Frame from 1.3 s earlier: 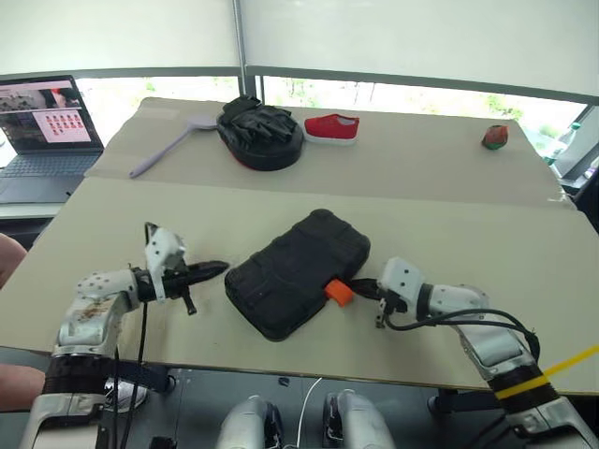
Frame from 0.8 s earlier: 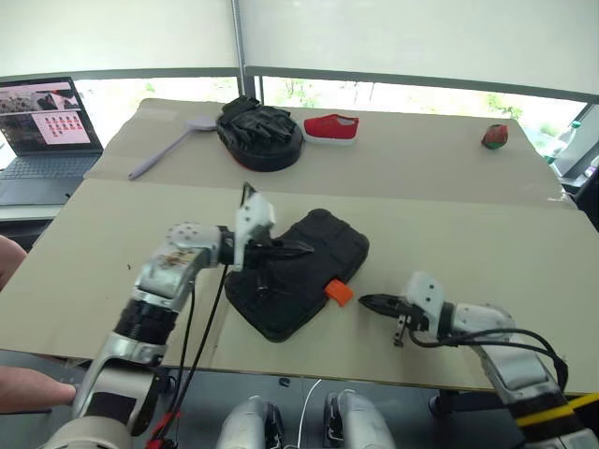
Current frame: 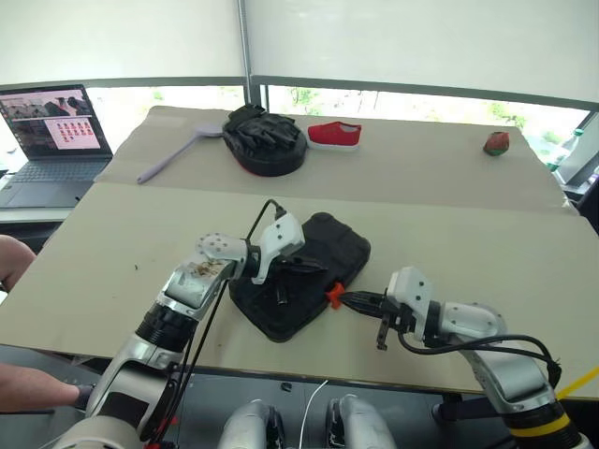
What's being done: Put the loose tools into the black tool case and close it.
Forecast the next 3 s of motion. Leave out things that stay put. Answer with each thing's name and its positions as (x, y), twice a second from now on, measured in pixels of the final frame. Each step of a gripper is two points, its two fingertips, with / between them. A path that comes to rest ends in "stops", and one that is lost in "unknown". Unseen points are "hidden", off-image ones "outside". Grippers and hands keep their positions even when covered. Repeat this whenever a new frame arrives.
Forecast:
black tool case with orange latch: (299, 276) (297, 275) (290, 273) (283, 272) stops
left gripper: (328, 269)/(327, 267) (326, 269)/(325, 266) (321, 265)/(320, 262) (318, 263)/(317, 260) (311, 253)/(310, 251) (306, 261)/(305, 258) (307, 265)/(306, 262)
right gripper: (338, 298)/(339, 296) (341, 303)/(342, 300) (332, 293)/(333, 290) (324, 288)/(325, 285) (318, 298)/(319, 295) stops

